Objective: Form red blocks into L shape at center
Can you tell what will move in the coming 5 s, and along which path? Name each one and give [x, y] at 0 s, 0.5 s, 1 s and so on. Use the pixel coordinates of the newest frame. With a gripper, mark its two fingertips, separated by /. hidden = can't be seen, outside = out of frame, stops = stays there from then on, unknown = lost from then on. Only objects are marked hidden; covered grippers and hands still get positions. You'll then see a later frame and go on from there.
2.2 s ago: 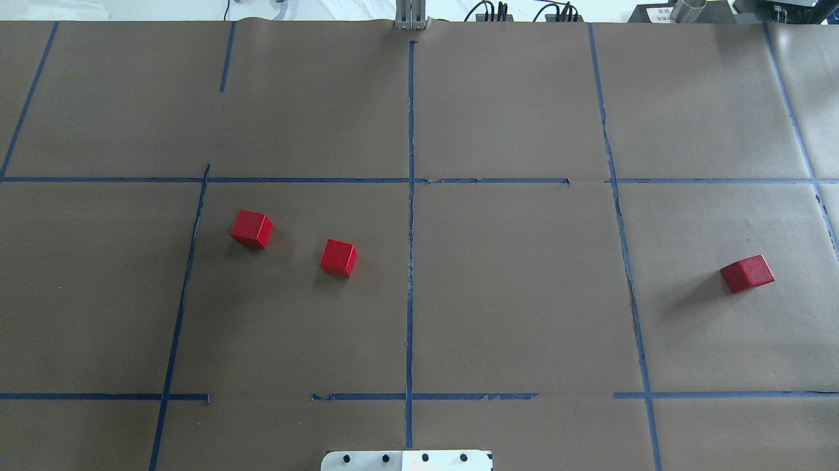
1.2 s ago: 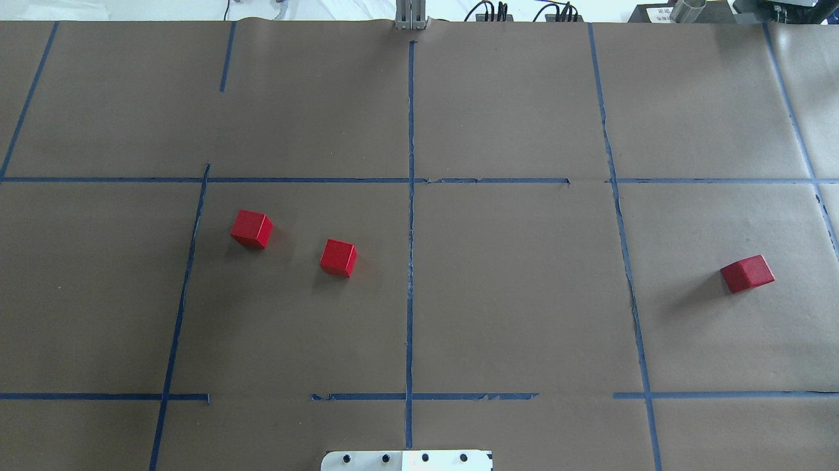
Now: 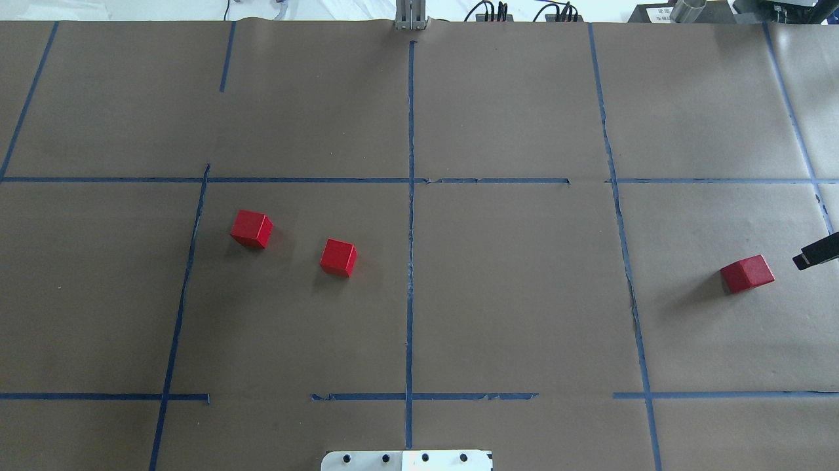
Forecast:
red block: [747, 273] [747, 273] [747, 273] [747, 273] [747, 273] [723, 266] [652, 242] [520, 256] [440, 265] [423, 270] [410, 280]
robot's right gripper: [800, 264]/outside [770, 271]/[816, 257] [747, 276]/[791, 261] [738, 277]/[781, 262] [735, 279]/[775, 265] [732, 276]/[757, 267] [643, 249]/[671, 242] [496, 258]/[526, 257] [422, 266]/[452, 267] [407, 275]/[437, 276] [395, 283]/[424, 284]

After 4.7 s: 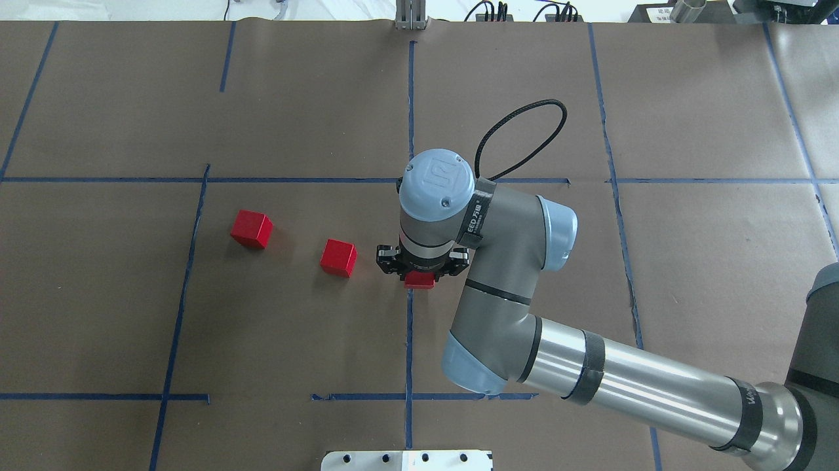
red block: [419, 272] [405, 284] stops
robot's left gripper: outside outside outside outside outside outside [90, 196]/[130, 208] [248, 229]/[293, 243] [302, 245]/[348, 256] [317, 248]/[363, 257] [329, 251]/[363, 258]
robot's right gripper: [403, 276]/[431, 277] [394, 288]/[422, 288] [395, 292]/[424, 292] [393, 292]/[429, 292] [385, 282]/[435, 282] [432, 249]/[485, 253] [510, 243]/[564, 244] [559, 261]/[614, 261] [580, 269]/[636, 269] stops

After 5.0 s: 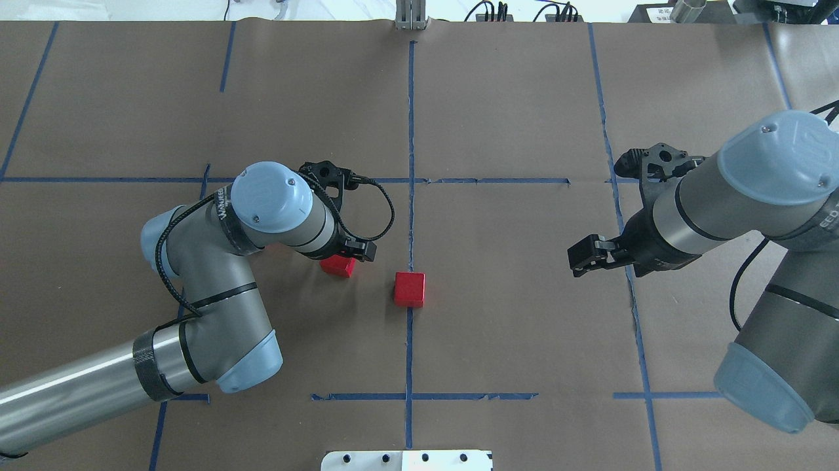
red block: [338, 258] [361, 253] [386, 247] [405, 245] [408, 249] [409, 253] [410, 258] stops
robot's left gripper: [329, 251]/[363, 258] [351, 246]/[378, 250] [376, 237]/[404, 240] [396, 240]/[424, 240] [397, 244]/[425, 243] [398, 247]/[427, 246] [399, 256]/[427, 255] [400, 258]/[428, 257] [398, 260]/[427, 259] stops

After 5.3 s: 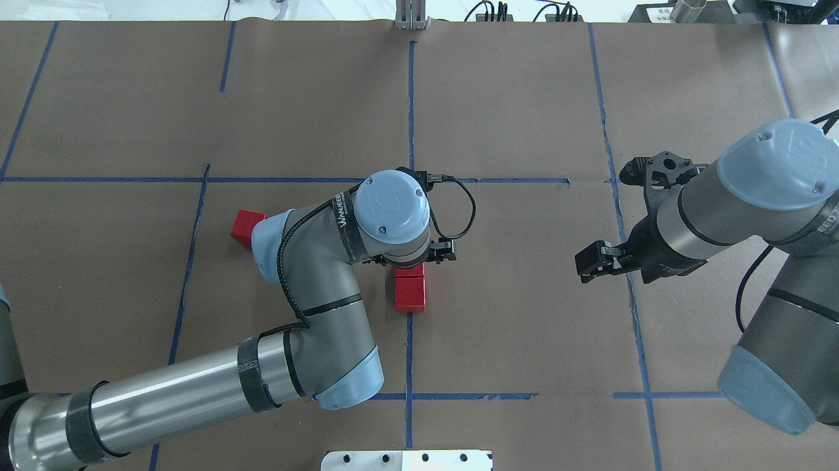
red block: [252, 229] [252, 229] [252, 229] [252, 229] [252, 229] [254, 229] [257, 229] [291, 227] [327, 235] [346, 254] [352, 258]
robot's left gripper: [387, 260]/[437, 259] [330, 238]/[381, 238] [250, 225]/[299, 235] [224, 215]/[271, 227] [229, 219]/[275, 226] [232, 221]/[278, 227] [246, 223]/[278, 227] [274, 216]/[302, 210] [315, 238]/[339, 221] [333, 264]/[348, 238] [345, 276]/[353, 247]

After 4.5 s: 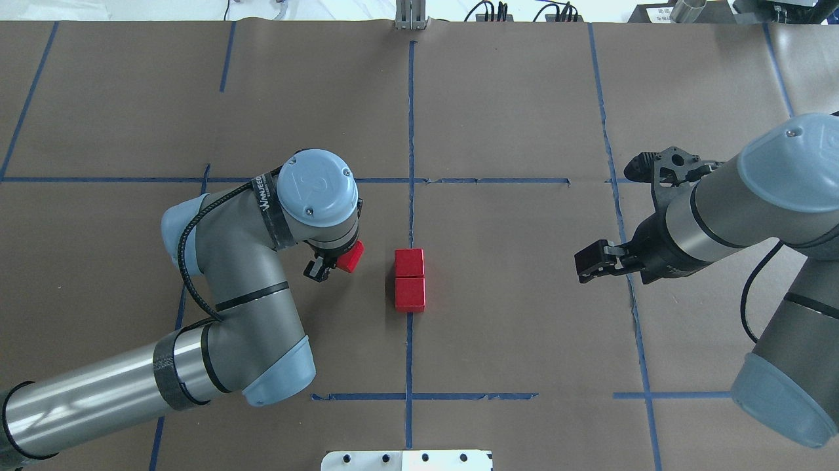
red block: [346, 254] [352, 258] [361, 260] [370, 259] [373, 261] [375, 264] stops
robot's left gripper: [333, 264]/[348, 238] [345, 276]/[353, 247] [354, 276]/[355, 247] [367, 275]/[367, 247] [371, 279]/[369, 250] [373, 282]/[371, 254] [376, 284]/[374, 256] [378, 286]/[376, 258] [378, 286]/[376, 258] [379, 286]/[377, 258] [381, 293]/[378, 246]

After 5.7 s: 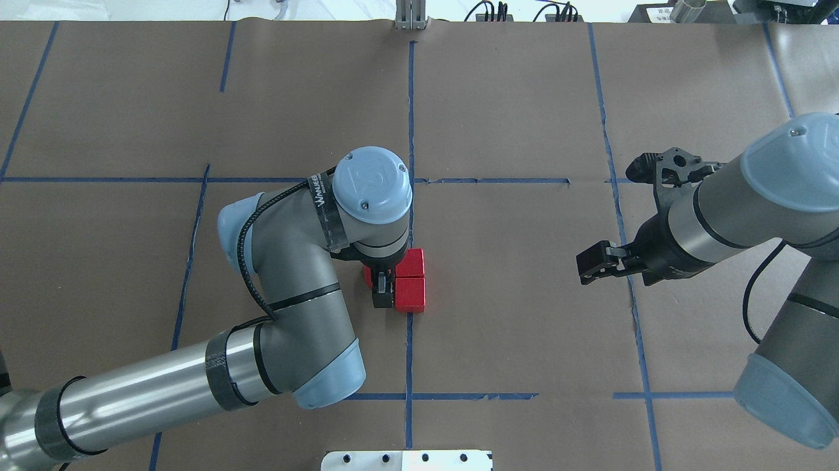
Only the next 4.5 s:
robot's left gripper: [387, 294]/[387, 244] [347, 279]/[365, 227] [242, 264]/[288, 224] [121, 226]/[181, 207] outside/[19, 172] outside outside outside outside outside
robot's right gripper: [585, 278]/[642, 279] [624, 256]/[682, 262] [678, 230]/[738, 238] [761, 214]/[820, 215] outside outside outside outside stops

